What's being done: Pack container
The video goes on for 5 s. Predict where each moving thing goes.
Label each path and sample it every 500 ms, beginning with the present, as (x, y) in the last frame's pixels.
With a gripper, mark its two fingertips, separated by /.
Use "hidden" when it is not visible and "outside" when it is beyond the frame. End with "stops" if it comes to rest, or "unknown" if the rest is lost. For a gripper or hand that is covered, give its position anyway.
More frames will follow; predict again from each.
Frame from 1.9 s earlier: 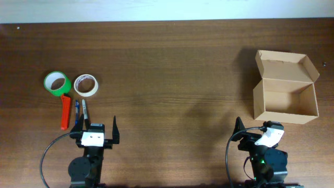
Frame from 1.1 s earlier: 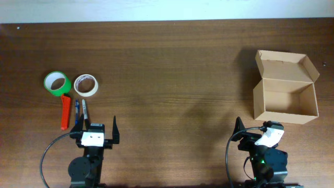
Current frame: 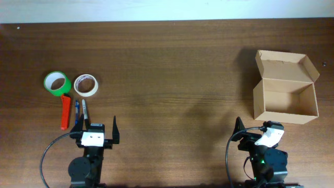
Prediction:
open cardboard box: (286, 87) (286, 87) (286, 87) (286, 87) (286, 87) (286, 87) (286, 87) (286, 87) (289, 79) (284, 55) (209, 37)
robot's right gripper: (238, 118)/(263, 123) (238, 117)/(262, 122) (248, 83)/(279, 88) (279, 42)/(313, 52) (317, 80)/outside (313, 94)/outside (304, 94)/(326, 105) (304, 100)/(320, 108) (305, 104)/(306, 104) (302, 83)/(302, 83) (229, 52)/(229, 52)

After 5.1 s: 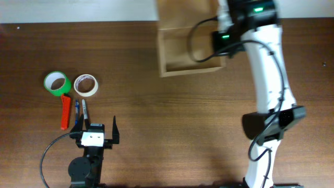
open cardboard box: (190, 33) (168, 39) (161, 66) (151, 55) (146, 62) (141, 69) (139, 62) (139, 64) (140, 66) (142, 70) (142, 72)
robot's right gripper: (212, 53)/(212, 53) (197, 63)/(197, 63) (195, 70)/(195, 70) (186, 61)/(186, 61) (178, 74)/(178, 74) (174, 74)/(174, 74) (172, 71)/(172, 71) (170, 73)/(171, 72) (171, 73)/(171, 73) (169, 76)/(178, 72) (177, 51)/(192, 44)

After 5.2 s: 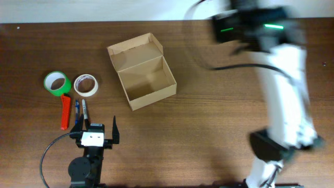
green tape roll: (57, 84) (57, 84) hidden hidden hidden (57, 84) (57, 84) (57, 84) (59, 86) (53, 68) (74, 59)
orange utility knife: (65, 112) (65, 112) hidden hidden (65, 112) (65, 112) (65, 112) (65, 112) (67, 116) (68, 119) (68, 120)
robot's left gripper: (84, 115)/(113, 117) (79, 112)/(110, 113) (58, 107)/(94, 104) (61, 63)/(95, 66) (53, 86)/(81, 84) (39, 96)/(58, 88) (34, 84)/(53, 77) (39, 92)/(56, 85) (48, 95)/(58, 91) (47, 86)/(48, 86) (82, 34)/(83, 34)
robot's right gripper: (223, 24)/(244, 20) (305, 54)/outside (289, 70)/(314, 85) stops

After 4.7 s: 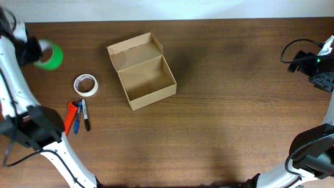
green tape roll: (48, 55) (91, 61) (135, 67) (153, 73) (156, 73) (157, 74) stops
robot's left gripper: (39, 59)/(40, 59) (127, 39)/(128, 39) (147, 60)/(148, 60) (146, 66)/(147, 67) (150, 67)/(150, 67) (151, 65)/(152, 66) (150, 70)/(154, 73) (149, 65)/(157, 69) (133, 48)/(143, 54) (45, 75)/(67, 76) (63, 89)/(77, 87)

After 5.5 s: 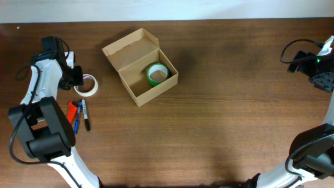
white masking tape roll: (86, 85) (86, 85) (88, 86) (77, 66) (115, 44) (141, 47) (152, 64) (155, 66) (157, 68) stops
robot's left gripper: (69, 85)/(82, 83) (72, 87)/(84, 85) (79, 89)/(79, 89) (67, 69)/(67, 69) (81, 31)/(81, 31) (145, 47)/(145, 47) (144, 61)/(144, 61) (146, 68)/(146, 68) (150, 62)/(150, 62) (149, 60)/(152, 62) (146, 64)/(149, 66)

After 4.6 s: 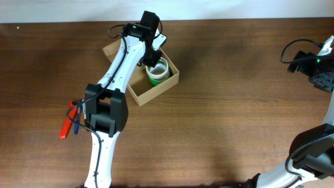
orange utility knife: (68, 120) (68, 120) (68, 120) (68, 120) (68, 120) (68, 120) (69, 120) (69, 120) (67, 120) (64, 103) (85, 65)
robot's left gripper: (149, 60)/(152, 62) (143, 55)/(150, 59) (102, 33)/(118, 40) (48, 99)/(67, 98) (56, 111)/(71, 110) (58, 116)/(71, 117) (61, 120)/(73, 121) (62, 119)/(74, 120) (66, 120)/(71, 120) (69, 112)/(74, 111) (74, 50)/(79, 51)

